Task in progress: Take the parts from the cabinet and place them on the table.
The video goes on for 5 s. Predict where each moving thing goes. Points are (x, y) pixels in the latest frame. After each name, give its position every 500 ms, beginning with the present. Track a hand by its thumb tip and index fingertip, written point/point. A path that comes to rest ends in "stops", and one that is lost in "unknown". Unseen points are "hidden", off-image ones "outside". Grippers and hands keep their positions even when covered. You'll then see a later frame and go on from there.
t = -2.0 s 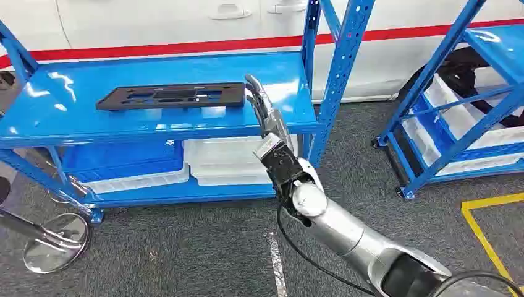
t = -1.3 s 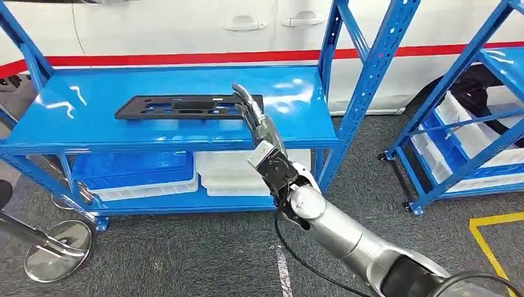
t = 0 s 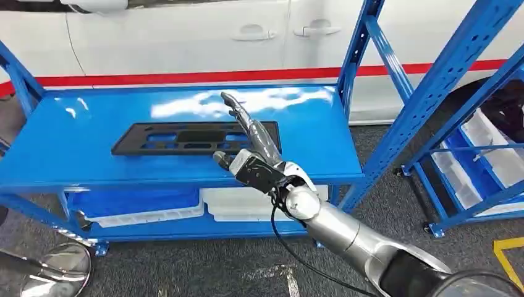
black plastic license plate holder: (199, 138) (203, 139) (207, 140) (211, 141) (207, 142) (211, 141) (207, 142) (208, 142) (211, 138) (209, 131) (207, 125)
silver robot hand: (216, 155)/(222, 94) (203, 166)/(199, 108) (189, 177)/(176, 123) (176, 189)/(153, 138) (174, 164)/(166, 130) (186, 149)/(181, 122) (203, 146)/(200, 123) (216, 147)/(213, 129) (220, 146)/(217, 130) (222, 144)/(218, 127) (224, 142)/(219, 124)

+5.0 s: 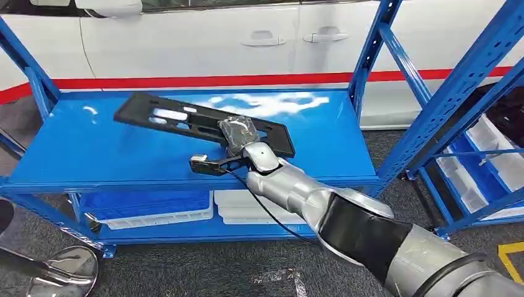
black plastic license plate holder: (207, 125) (151, 89) (135, 74) (283, 62) (282, 63) (259, 70) (251, 75) (254, 80) (290, 89) (307, 90) (304, 87)
silver robot hand: (224, 142)/(219, 124) (209, 135)/(203, 103) (208, 138)/(205, 100) (217, 139)/(254, 128) (222, 139)/(258, 130) (217, 144)/(253, 133) (216, 148)/(252, 137) (218, 152)/(254, 141) (234, 165)/(268, 152) (246, 168)/(280, 157) (239, 166)/(277, 154)

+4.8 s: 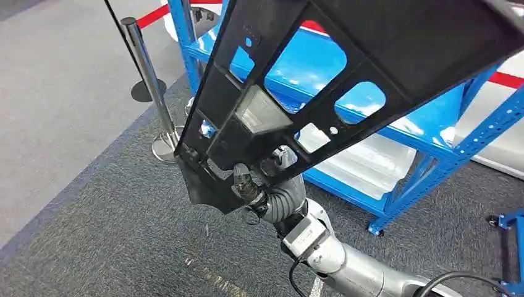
black plastic license plate holder: (303, 88) (305, 86) (308, 85) (310, 86) (307, 89) (301, 93) (296, 94) (295, 96) (293, 97) (289, 97) (286, 95)
human hand on the right: outside outside outside (13, 117)/(20, 118) (47, 103)/(54, 105) (103, 80)/(110, 83) (158, 64)/(164, 69) (204, 51)/(209, 55) outside outside outside

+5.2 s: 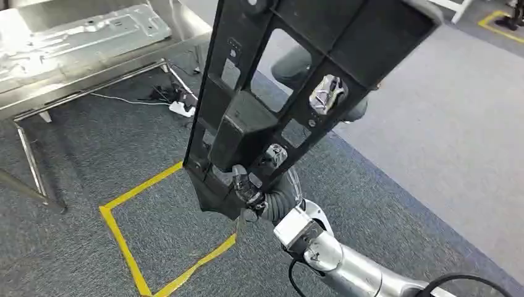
black plastic license plate holder: (284, 93) (292, 94) (299, 92) (304, 90) (310, 89) (312, 89) (310, 89) stops
silver robot hand: (237, 167)/(272, 153) (244, 166)/(278, 153) (249, 163)/(282, 152) (251, 161)/(284, 151) (254, 159)/(287, 151) (257, 156)/(289, 150) stops
human hand on the right: outside (424, 98)/(426, 105) (443, 112)/(443, 120) (453, 120)/(453, 128) (464, 128)/(464, 136) (480, 134)/(480, 143) (492, 150)/(492, 158) (512, 163)/(511, 171) outside outside outside
human hand on the left: outside outside outside outside outside outside outside (494, 1)/(506, 3) (504, 9)/(516, 11) (514, 18)/(523, 20) (517, 25)/(523, 27)

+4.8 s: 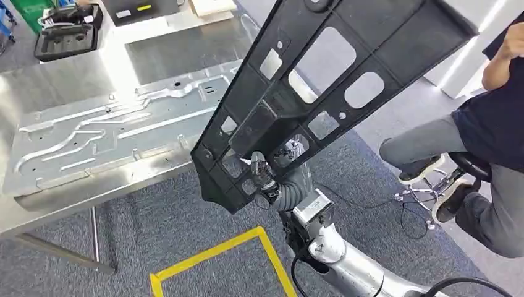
black plastic license plate holder: (308, 89) (307, 89) (280, 82) (282, 82) (293, 82) (309, 82) (269, 103) (236, 120) (229, 123) (222, 126) (217, 125)
silver robot hand: (257, 154)/(288, 147) (257, 153)/(289, 147) (255, 146)/(283, 133) (289, 127)/(302, 102) (308, 117)/(314, 88) (315, 115)/(321, 84) (278, 118)/(280, 87) (245, 123)/(244, 89) (226, 128)/(230, 82) (207, 133)/(215, 76) (194, 143)/(206, 75)

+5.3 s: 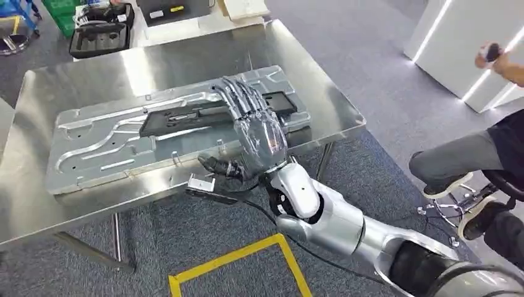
black plastic license plate holder: (218, 114) (204, 97) (204, 78) (190, 66) (206, 55) (239, 53) (278, 52) (327, 58) (371, 66) (427, 84) (472, 97)
silver robot hand: (200, 158)/(214, 87) (293, 163)/(320, 103) (391, 205)/(421, 195) outside outside outside outside outside outside outside outside
human hand on the left: (489, 47)/(477, 57) (436, 89)/(440, 98) (427, 102)/(432, 107) (414, 90)/(418, 94) (429, 95)/(432, 98) (461, 113)/(466, 116) (494, 145)/(495, 152) outside outside outside outside

